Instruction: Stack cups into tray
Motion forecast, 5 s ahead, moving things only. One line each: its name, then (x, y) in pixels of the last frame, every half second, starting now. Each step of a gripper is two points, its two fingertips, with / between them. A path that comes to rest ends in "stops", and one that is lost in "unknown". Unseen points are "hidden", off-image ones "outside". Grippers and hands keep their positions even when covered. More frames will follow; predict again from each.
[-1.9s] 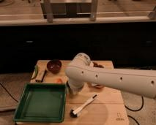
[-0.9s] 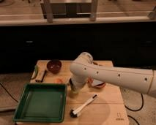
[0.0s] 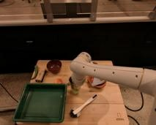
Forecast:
steel cup: (74, 82) (74, 83) (75, 83) (75, 84) (75, 85) (75, 86) (75, 87) (74, 87) (72, 87) (70, 87) (68, 87)
robot's right gripper: (77, 89)/(76, 88) (77, 89)/(76, 88) (78, 90)/(76, 88) (81, 93)/(74, 86) (81, 93)/(74, 87) (81, 93)/(74, 87) (80, 93)/(74, 88) (80, 96)/(74, 91) (78, 97)/(75, 94) (78, 94)/(77, 94) (78, 91)/(77, 90)

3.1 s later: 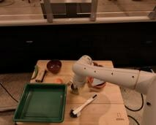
steel cup: (75, 87) (73, 87) (71, 87) (69, 87) (67, 87) (65, 87) (63, 87) (61, 87) (59, 87) (57, 87) (55, 87)
robot's right gripper: (80, 94)/(74, 88) (80, 97)/(74, 91) (78, 96)/(76, 94) (78, 94)/(77, 93) (78, 90)/(77, 89) (75, 90)/(74, 90) (70, 91)/(70, 90) (66, 91)/(66, 91) (64, 92)/(63, 91) (61, 92)/(60, 92) (59, 93)/(58, 92)

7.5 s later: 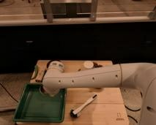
steel cup: (46, 89) (44, 90) (43, 90) (44, 90) (44, 91) (43, 91) (43, 94) (43, 95) (44, 97) stops
light green cup: hidden (48, 93) (47, 93) (47, 92) (46, 93) (46, 94) (45, 96) (45, 97) (47, 99) stops
robot's right gripper: (50, 95)/(49, 95) (49, 96)/(48, 95) (47, 96)/(46, 96) (48, 96)/(47, 96) (48, 95)/(47, 95) (48, 96)/(47, 96) (48, 98)/(47, 97) (52, 99)/(42, 99) (57, 99)/(39, 98) stops

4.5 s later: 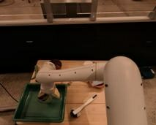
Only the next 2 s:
robot's right gripper: (57, 99)/(39, 98) (57, 99)/(39, 98) (58, 97)/(39, 96) (58, 94)/(39, 93) (58, 93)/(39, 92)

